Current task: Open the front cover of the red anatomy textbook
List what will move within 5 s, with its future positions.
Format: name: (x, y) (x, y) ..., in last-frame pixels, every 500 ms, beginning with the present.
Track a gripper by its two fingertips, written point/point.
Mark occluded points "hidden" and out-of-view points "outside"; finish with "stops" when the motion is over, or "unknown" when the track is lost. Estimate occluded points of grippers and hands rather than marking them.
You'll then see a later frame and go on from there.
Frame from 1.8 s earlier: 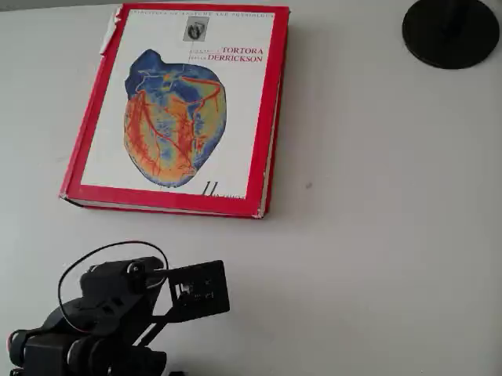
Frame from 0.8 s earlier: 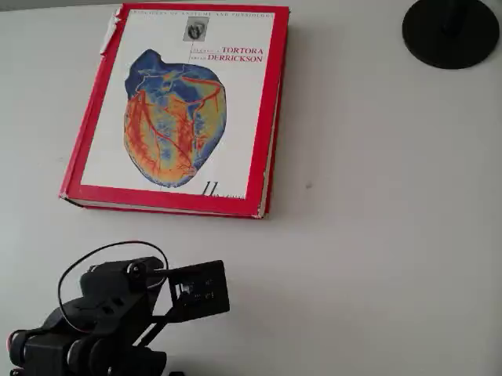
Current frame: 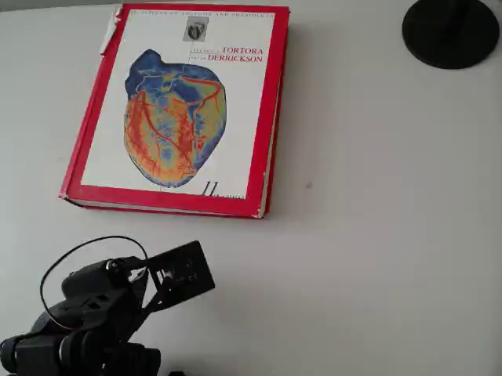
red anatomy textbook front cover: (184, 102) (184, 102) (184, 102) (184, 102) (184, 102) (181, 97) (164, 84) (126, 71) (82, 68) (45, 72) (34, 79)
black robot gripper: (130, 264)/(137, 273) (159, 219)/(170, 237) (193, 203)/(202, 227) (220, 193)/(225, 220) (230, 187)/(233, 214) (228, 177)/(232, 203) (196, 147)/(205, 177) (122, 110)/(138, 147) outside outside outside

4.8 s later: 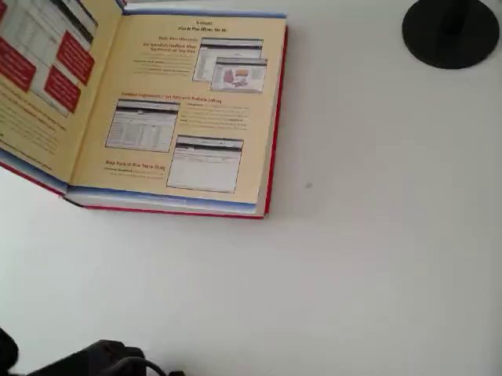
red anatomy textbook front cover: (36, 75) (34, 85) (39, 98) stops

